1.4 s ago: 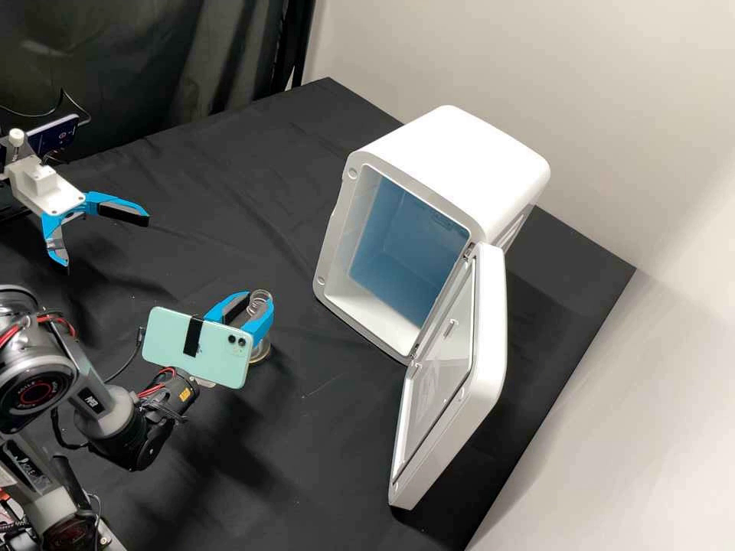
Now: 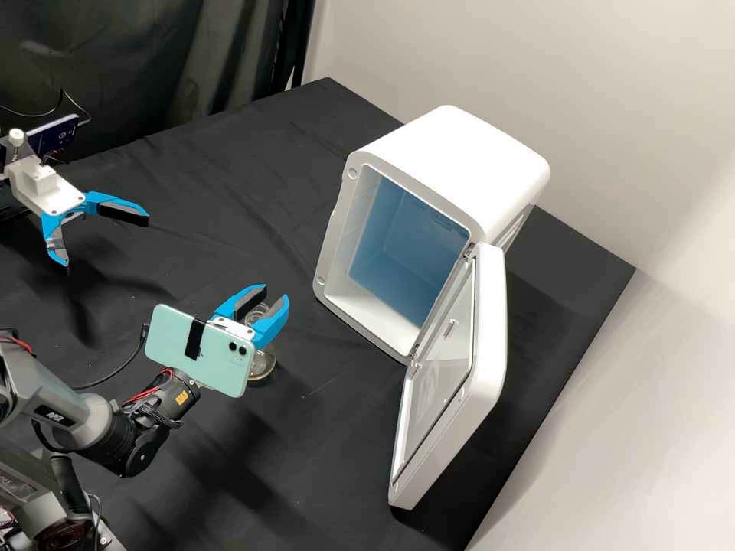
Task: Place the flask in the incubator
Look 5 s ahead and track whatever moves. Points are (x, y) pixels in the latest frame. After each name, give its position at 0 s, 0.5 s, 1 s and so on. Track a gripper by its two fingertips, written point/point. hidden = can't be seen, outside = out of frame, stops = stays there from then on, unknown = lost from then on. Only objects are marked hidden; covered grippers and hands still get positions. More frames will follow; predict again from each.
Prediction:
robot's right gripper: (267, 325) (267, 331) (260, 352) (256, 358) (260, 359) (257, 364) (259, 363) (260, 363) (271, 361) (284, 358) (289, 353)

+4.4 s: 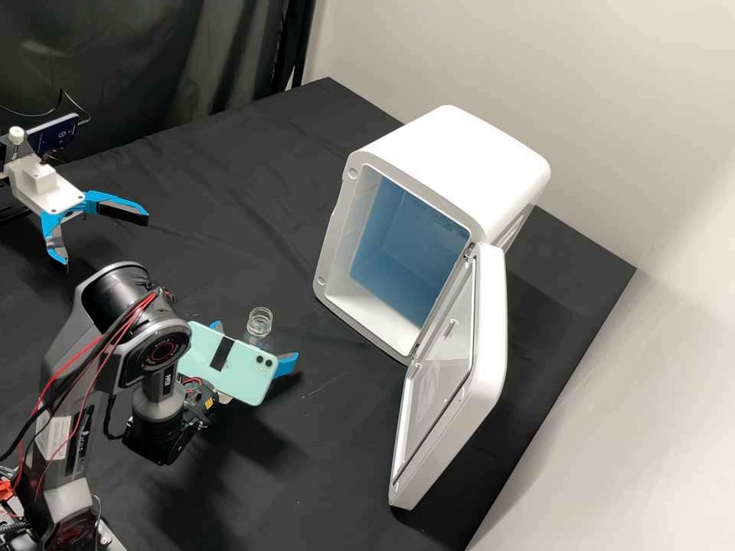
clear glass flask: (257, 346) (257, 346) (255, 343) (259, 340) (267, 338) (273, 336) (278, 333) (287, 325) (309, 308) stops
robot's left gripper: (60, 257)/(141, 214) (60, 257)/(141, 214) (60, 257)/(141, 214) (60, 257)/(141, 214) (60, 257)/(141, 214) (59, 257)/(141, 215) (91, 263)/(155, 222) (104, 259)/(159, 218) (104, 261)/(159, 220) (109, 258)/(163, 216) (109, 258)/(163, 216)
robot's right gripper: (259, 363) (260, 363) (260, 362) (284, 358) (284, 358) (315, 329) (318, 331) (317, 331) (338, 334) (392, 324) (418, 304)

